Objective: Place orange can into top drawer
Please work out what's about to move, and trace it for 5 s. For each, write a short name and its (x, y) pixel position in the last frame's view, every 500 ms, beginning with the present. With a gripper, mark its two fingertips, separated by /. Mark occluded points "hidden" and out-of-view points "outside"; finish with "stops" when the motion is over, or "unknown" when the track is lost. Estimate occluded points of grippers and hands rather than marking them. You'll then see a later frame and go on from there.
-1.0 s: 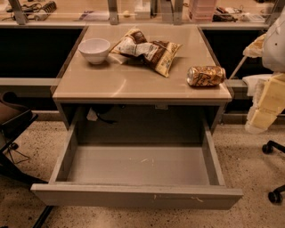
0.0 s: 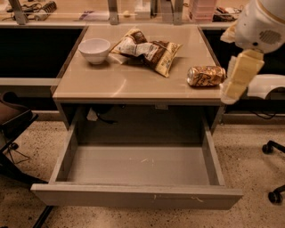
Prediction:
orange can: (206, 76) (206, 76) (206, 76) (206, 76) (206, 76) (206, 76) (206, 76) (206, 76) (206, 76) (206, 75) (216, 70)
robot gripper: (227, 102)/(224, 86) (201, 89)/(199, 75) (191, 82)/(190, 68) (198, 79)/(194, 66) (204, 80)/(199, 66) (208, 85)/(204, 70) (207, 87)/(203, 71) (203, 88)/(200, 72) (199, 90)/(196, 75) (196, 87)/(194, 75) (204, 80)/(202, 70)

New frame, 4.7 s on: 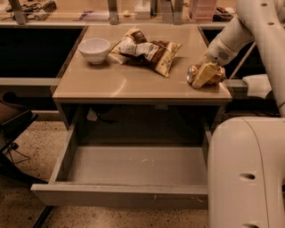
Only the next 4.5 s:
orange can: (206, 75) (221, 68) (233, 62) (230, 69) (229, 88) (210, 131) (197, 151) (188, 159) (178, 165) (171, 169)
robot gripper: (195, 86)/(194, 75) (208, 77)/(206, 67) (216, 73)/(214, 62) (215, 81)/(213, 69) (214, 98)/(213, 85) (197, 140)/(195, 128) (186, 160)/(184, 147) (178, 169)/(176, 155) (169, 176)/(167, 162) (162, 180)/(161, 167)

